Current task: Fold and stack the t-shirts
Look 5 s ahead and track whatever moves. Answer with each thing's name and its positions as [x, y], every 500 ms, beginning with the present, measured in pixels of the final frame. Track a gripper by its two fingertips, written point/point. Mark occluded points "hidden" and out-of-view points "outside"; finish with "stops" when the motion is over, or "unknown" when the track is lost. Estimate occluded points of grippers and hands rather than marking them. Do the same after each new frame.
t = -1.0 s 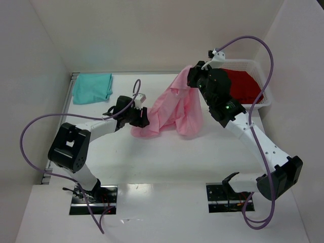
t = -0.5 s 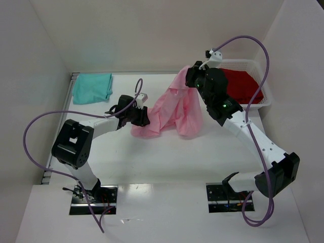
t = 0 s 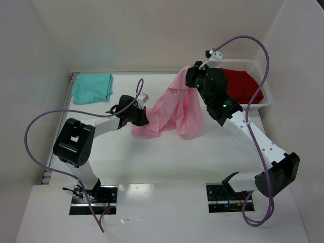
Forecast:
pink t-shirt: [175, 109] [169, 106] [161, 99] [160, 92] [161, 93] [162, 106] [160, 114] [166, 116] [176, 120] [172, 124] [171, 126]
robot's left gripper: [148, 122]/[148, 122] [137, 97]/[137, 97] [110, 81]/[110, 81] [86, 76]/[86, 76] [88, 75]/[88, 75] [95, 79]/[95, 79] [100, 90]/[100, 90] [114, 106]/[114, 106] [135, 127]/[135, 127] [129, 128]/[145, 128] [138, 141]/[152, 143]
robot's right gripper: [186, 69]/[186, 69] [185, 70]/[185, 70] [189, 68]/[189, 68] [209, 52]/[209, 52] [214, 54]/[214, 54] [205, 83]/[205, 83] [211, 93]/[211, 93] [207, 91]/[207, 91] stops

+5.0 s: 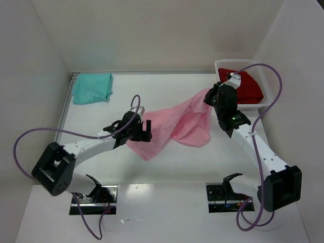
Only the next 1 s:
robot's left gripper: [136, 135]/[151, 137] [140, 142]/[153, 144] [137, 146]/[151, 147]

